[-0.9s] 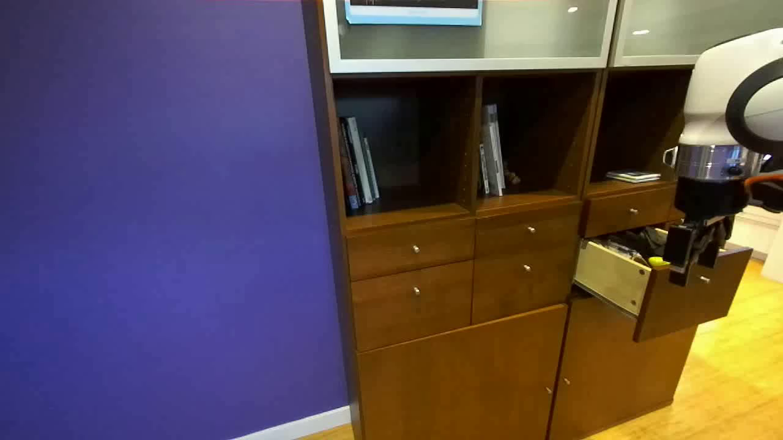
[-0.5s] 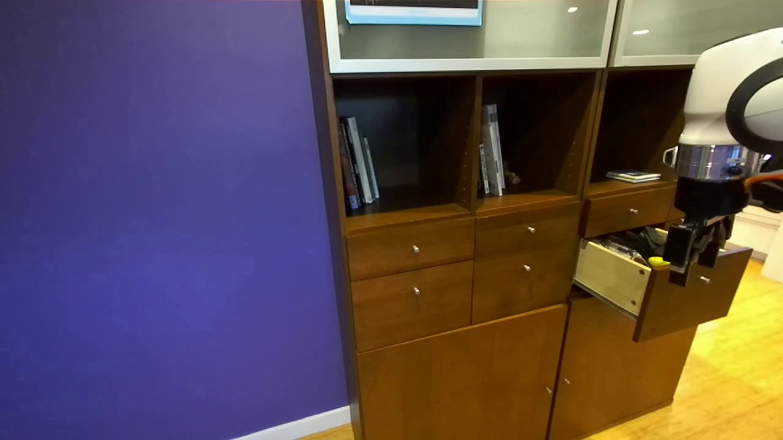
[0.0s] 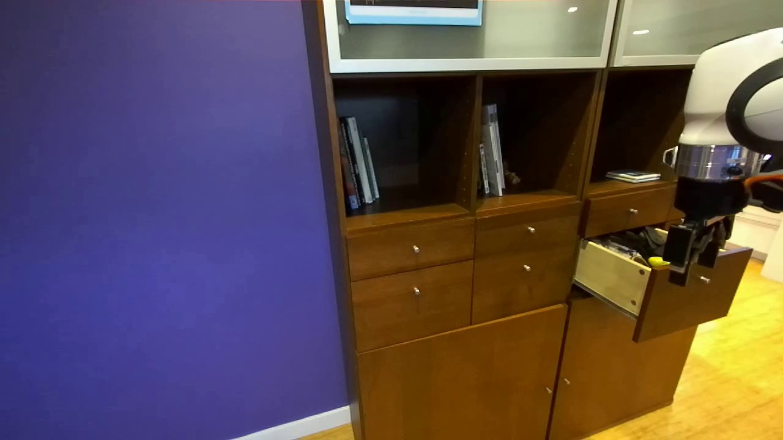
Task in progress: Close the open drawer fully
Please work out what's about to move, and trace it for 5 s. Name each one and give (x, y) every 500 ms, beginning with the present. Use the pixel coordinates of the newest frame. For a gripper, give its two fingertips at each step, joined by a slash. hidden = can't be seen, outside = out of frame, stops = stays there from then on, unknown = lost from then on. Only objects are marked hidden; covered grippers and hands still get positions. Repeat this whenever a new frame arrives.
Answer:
brown wooden drawer: (662, 280) (662, 280) (662, 280) (662, 280) (662, 280) (662, 280) (662, 280) (660, 279) (655, 277) (650, 276) (644, 274)
gripper: (705, 264)/(678, 281) (705, 264)/(678, 281) (705, 262)/(678, 279) (729, 250)/(700, 264) (736, 253)/(712, 268) (733, 252)/(709, 268) (744, 252)/(715, 265) (746, 265)/(715, 275) (728, 275)/(697, 282) (706, 270)/(679, 277) (684, 263)/(660, 271)

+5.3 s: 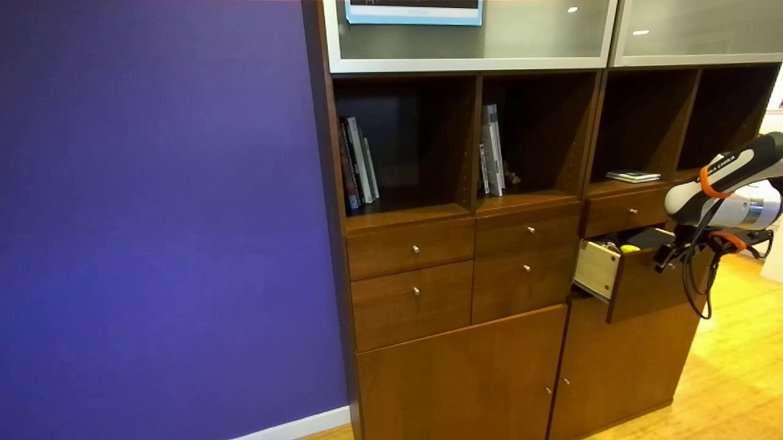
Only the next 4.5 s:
brown wooden drawer: (641, 273) (637, 271) (629, 267) (621, 265) stops
gripper: (684, 263)/(660, 271) (673, 262)/(650, 270) (653, 258)/(631, 264) (640, 254)/(618, 260) (627, 251)/(607, 256) (643, 261)/(622, 266) (674, 277)/(650, 279) (688, 273)/(659, 276) (691, 258)/(658, 262) (706, 233)/(664, 236)

